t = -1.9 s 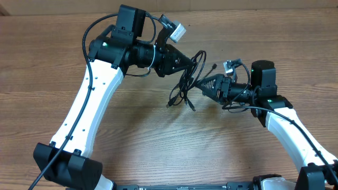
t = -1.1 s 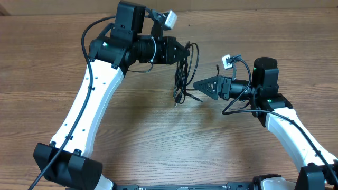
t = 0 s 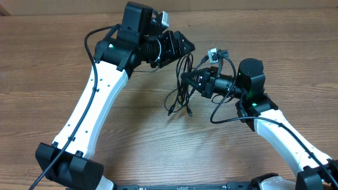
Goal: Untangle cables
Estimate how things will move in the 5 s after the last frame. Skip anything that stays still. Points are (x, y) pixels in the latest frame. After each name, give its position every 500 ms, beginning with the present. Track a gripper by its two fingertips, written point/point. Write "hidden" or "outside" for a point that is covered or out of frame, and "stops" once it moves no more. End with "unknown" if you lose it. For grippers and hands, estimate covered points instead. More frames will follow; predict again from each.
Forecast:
black cable with silver plugs: (183, 84) (185, 82) (193, 87) (200, 98) (202, 96) (204, 91) (204, 91) (202, 92) (167, 99) (168, 95) (170, 91)
black cable with black USB plug: (183, 87) (184, 84) (194, 89) (199, 97) (201, 95) (203, 91) (203, 91) (201, 93) (166, 100) (168, 96) (169, 93)
thin black cable: (183, 89) (186, 86) (195, 85) (206, 94) (210, 95) (211, 91) (211, 91) (210, 92) (172, 100) (174, 98) (175, 95)
robot's left gripper: (179, 55)/(193, 47) (151, 60)/(174, 60) (179, 72)/(195, 82) (166, 70)/(184, 77) (158, 75)/(181, 78) (158, 78)/(182, 78) (173, 98)/(193, 98) (178, 95)/(183, 96) (138, 94)/(147, 96) (147, 90)/(167, 87) (152, 104)/(165, 98)
robot's right gripper: (183, 75)/(183, 75) (189, 67)/(189, 67) (194, 62)/(194, 62) (204, 64)/(204, 64) (238, 73)/(238, 73) (249, 70)/(267, 86) (255, 64)/(275, 81) (252, 66)/(271, 82) (251, 66)/(270, 82) (249, 71)/(268, 87) (249, 71)/(268, 87)

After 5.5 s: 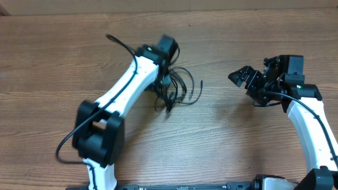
black cable with silver plugs: (172, 87) (169, 82) (184, 82) (181, 73) (173, 68) (160, 69) (136, 71) (152, 61) (162, 41) (145, 36) (151, 49)
black cable with black USB plug: (171, 89) (169, 84) (185, 83) (198, 84) (201, 84) (182, 89) (143, 98) (153, 95) (190, 77) (244, 77) (262, 78)
thin black cable: (177, 92) (170, 89) (186, 89) (204, 89) (211, 92) (192, 96) (149, 102) (156, 99) (193, 83) (252, 92) (267, 96)
robot's left gripper: (155, 83)/(155, 83) (174, 68)/(175, 68) (190, 69)/(191, 69) (148, 51)/(148, 51) (108, 47)/(109, 47) (119, 38)/(119, 38) (112, 20)/(112, 20) (140, 12)/(140, 12) outside (17, 4)/(17, 4) (2, 31)/(2, 30)
robot's right gripper: (229, 78)/(245, 91) (194, 78)/(211, 82) (193, 81)/(202, 84) (248, 94)/(248, 94) (275, 93)/(281, 102) (249, 76)/(263, 86) (176, 89)/(191, 75) (142, 89)/(152, 74) (190, 74)/(206, 70) (241, 71)/(265, 75) (261, 73)/(283, 82)

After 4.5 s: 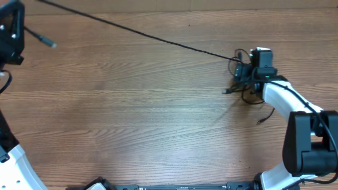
black cable with silver plugs: (145, 36) (151, 49) (156, 77) (172, 95) (174, 95) (174, 95) (170, 96) (166, 98) (152, 95) (153, 95) (156, 95)
black cable with black USB plug: (244, 77) (262, 78) (256, 79) (257, 83) (258, 84) (258, 84) (231, 80) (203, 77) (200, 81) stops
thin black cable: (252, 92) (267, 96) (262, 97) (262, 98) (262, 98) (262, 98) (242, 95) (222, 92) (219, 95) stops
robot's left gripper: (17, 4)/(17, 4) (2, 31)/(2, 30) (52, 37)/(52, 37) (100, 50)/(100, 50) (108, 52)/(108, 52) (108, 53)/(109, 53) (109, 54)/(109, 54) (116, 52)/(116, 52) (121, 53)/(121, 53) (143, 43)/(143, 43) (154, 59)/(167, 59)
robot's right gripper: (241, 71)/(265, 75) (261, 73)/(283, 82) (248, 76)/(267, 85) (248, 75)/(263, 91) (211, 78)/(225, 96) (229, 79)/(239, 93) (220, 82)/(220, 82) (201, 69)/(201, 69) (193, 59)/(194, 58) (197, 68)/(203, 65) (212, 80)/(220, 77)

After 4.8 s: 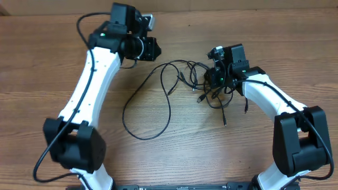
black cable with silver plugs: (156, 95) (156, 95) (156, 95) (152, 92) (119, 74) (120, 77) (120, 80) (119, 80) (124, 68) (116, 61) (86, 54)
robot's left gripper: (155, 51)/(160, 51) (151, 62)/(167, 63) (155, 66)/(171, 72) (149, 69)/(149, 69) (81, 43)/(81, 42) (79, 62)/(102, 50) (103, 94)/(125, 82) (91, 115)/(109, 100) (111, 89)/(111, 89) (107, 79)/(107, 79) (48, 51)/(48, 51)
robot's right gripper: (207, 76)/(214, 74) (222, 82)/(231, 80) (218, 79)/(241, 76) (219, 83)/(242, 80) (238, 86)/(262, 88) (236, 86)/(259, 89) (236, 86)/(259, 89) (236, 86)/(259, 89) (236, 86)/(259, 89) (235, 86)/(258, 89) (234, 85)/(256, 87)

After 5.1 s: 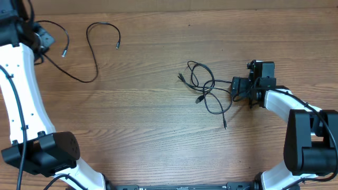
black cable with silver plugs: (79, 52) (71, 57) (62, 63) (77, 63) (78, 71) (78, 71) (77, 71) (76, 71) (76, 71) (67, 52) (64, 49)
robot's left gripper: (39, 50)/(40, 49) outside (13, 55)/(13, 55) (82, 52)/(82, 52) (70, 85)/(84, 69) (59, 57)/(80, 38) (73, 64)/(100, 44) (94, 112)/(96, 110) (93, 116)/(93, 115) (78, 84)/(79, 84) (58, 60)/(74, 40)

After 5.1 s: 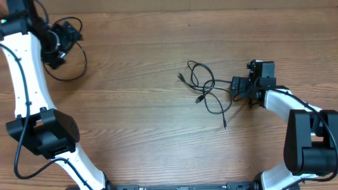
black cable with black USB plug: (198, 80) (198, 80) (198, 80) (198, 80) (193, 80) (166, 87) (153, 91) (157, 88) stops
thin black cable: (215, 96) (215, 96) (215, 96) (215, 96) (211, 96) (181, 102) (162, 105) (158, 103) stops
robot's left gripper: (70, 60)/(86, 40) (155, 65)/(172, 53) (174, 89)/(187, 80) (180, 87)/(180, 87) (175, 92)/(175, 92) (157, 75)/(157, 75) (137, 73)/(137, 73) (172, 59)/(172, 59) (183, 63)/(183, 63) (173, 59)/(173, 59) (173, 59)/(173, 59)
robot's right gripper: (233, 85)/(256, 87) (233, 85)/(256, 87) (233, 85)/(256, 87) (233, 85)/(256, 87) (233, 85)/(256, 87) (233, 85)/(256, 87) (217, 87)/(235, 91) (190, 96)/(191, 98) (184, 80)/(191, 91) (179, 85)/(188, 95) (174, 78)/(179, 90)

